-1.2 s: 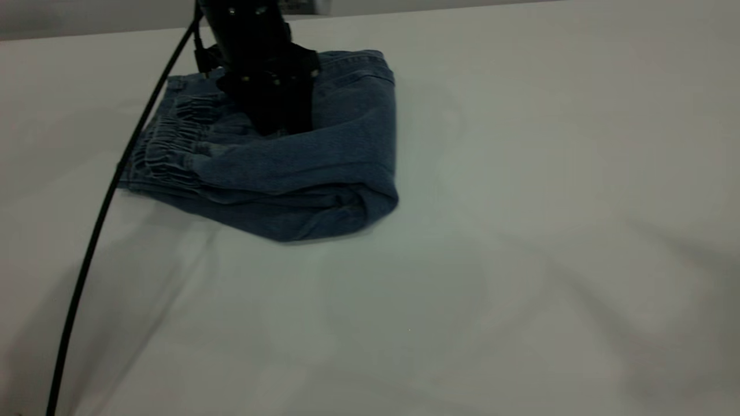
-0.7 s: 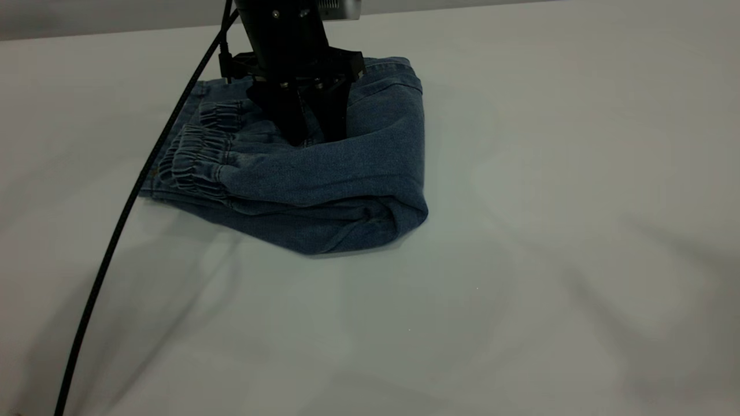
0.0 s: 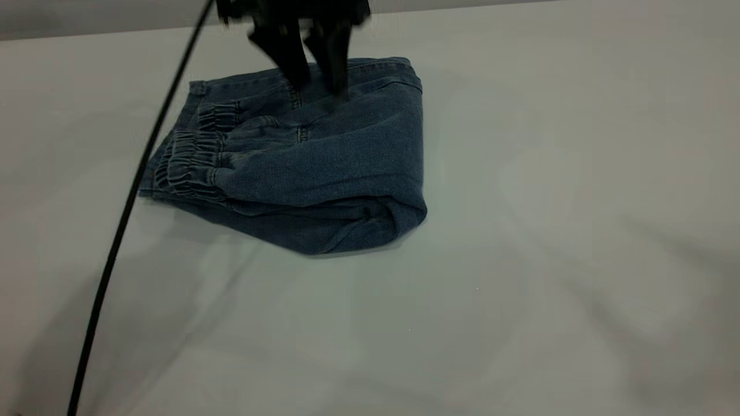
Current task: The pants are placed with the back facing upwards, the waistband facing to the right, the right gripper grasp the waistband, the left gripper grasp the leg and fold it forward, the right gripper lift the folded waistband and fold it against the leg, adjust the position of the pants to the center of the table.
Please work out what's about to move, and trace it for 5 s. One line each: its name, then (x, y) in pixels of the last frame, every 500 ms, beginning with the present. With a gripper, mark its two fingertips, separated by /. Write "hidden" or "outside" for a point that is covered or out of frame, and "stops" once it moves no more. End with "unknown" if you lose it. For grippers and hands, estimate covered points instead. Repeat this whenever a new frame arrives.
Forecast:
robot's left gripper: (305, 88)/(335, 92) outside outside outside outside outside outside outside outside outside outside

